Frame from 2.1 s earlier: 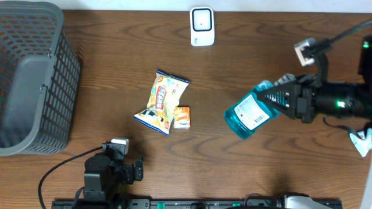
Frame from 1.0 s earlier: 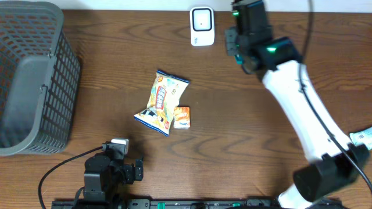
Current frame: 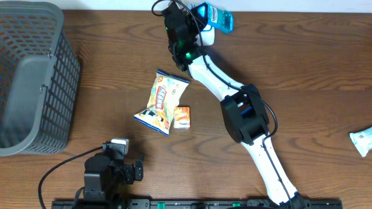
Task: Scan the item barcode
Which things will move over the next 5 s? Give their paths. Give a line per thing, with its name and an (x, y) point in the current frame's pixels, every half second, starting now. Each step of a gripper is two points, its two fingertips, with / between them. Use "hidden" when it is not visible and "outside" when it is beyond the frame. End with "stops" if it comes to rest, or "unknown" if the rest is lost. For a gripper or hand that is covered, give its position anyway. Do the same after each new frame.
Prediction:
teal mouthwash bottle: (212, 16) (207, 15) (202, 16) (223, 27) (320, 68) (360, 103) hidden hidden (359, 107) stops
robot's right gripper: (200, 8)/(205, 4) outside (186, 12)/(189, 7) (216, 18)/(219, 14) (317, 59)/(323, 54) (363, 92)/outside (349, 23)/outside (207, 68)/(234, 70) (178, 123)/(201, 120) (179, 124)/(192, 128) (186, 120)/(192, 122)

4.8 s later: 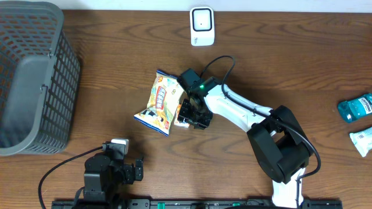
small orange packet: (183, 116) (188, 113) (196, 103) (205, 93) (213, 97) (218, 107) hidden hidden hidden (209, 21) hidden
robot's right gripper: (181, 121)/(193, 126) (190, 120)/(190, 120) (200, 105)/(200, 105) (212, 101)/(212, 101) (214, 101)/(214, 101) (232, 98)/(232, 98) (232, 55)/(232, 55) (224, 12)/(224, 12) (202, 19)/(202, 19) (273, 18)/(273, 18) (362, 92)/(362, 92)

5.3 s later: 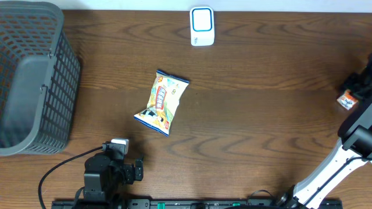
yellow snack bag with blue edges: (162, 102) (162, 102) (162, 102) (162, 102) (162, 102) (166, 97) (205, 75) (256, 67) (269, 80) (241, 94) (201, 85)
robot's right gripper: (344, 92)/(363, 103) (298, 46)/(318, 65) (171, 83)/(194, 87) (146, 88)/(173, 88) (151, 99)/(171, 100) (159, 100)/(159, 100) (215, 77)/(215, 77) (257, 58)/(257, 58) (274, 87)/(274, 87) (244, 99)/(244, 99) (194, 81)/(194, 81)

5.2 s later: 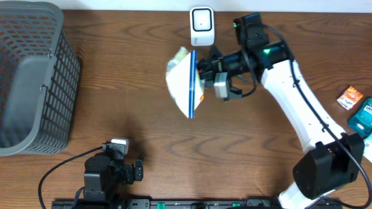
yellow snack bag with blue edges: (185, 82) (176, 81) (184, 79) (203, 64) (207, 42) (215, 37) (290, 49) (336, 76) (336, 80) (337, 80) hidden
robot's right gripper: (181, 81)/(181, 81) (171, 81)/(171, 81) (171, 79)/(171, 79) (212, 64)/(212, 64) (205, 43)/(205, 43) (204, 44)/(204, 44) (321, 37)/(321, 37) (333, 73)/(344, 80) (340, 39)/(367, 57) (301, 3)/(349, 15) (246, 44)/(291, 42)

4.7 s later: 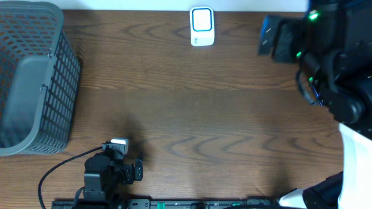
robot's left gripper: (114, 151)/(142, 155) (114, 151)/(142, 155) (114, 151)/(142, 155) (114, 151)/(142, 155) (114, 151)/(142, 155) (114, 151)/(142, 155) (114, 151)/(142, 155) (114, 151)/(142, 155) (114, 151)/(142, 155) (109, 123)/(139, 128) (100, 117)/(131, 120)
robot's right gripper: (265, 25)/(313, 28) (247, 54)/(291, 50) (244, 15)/(293, 4) (250, 4)/outside (263, 97)/(304, 80) (267, 116)/(303, 107) (258, 121)/(291, 113) (263, 120)/(296, 116) stops

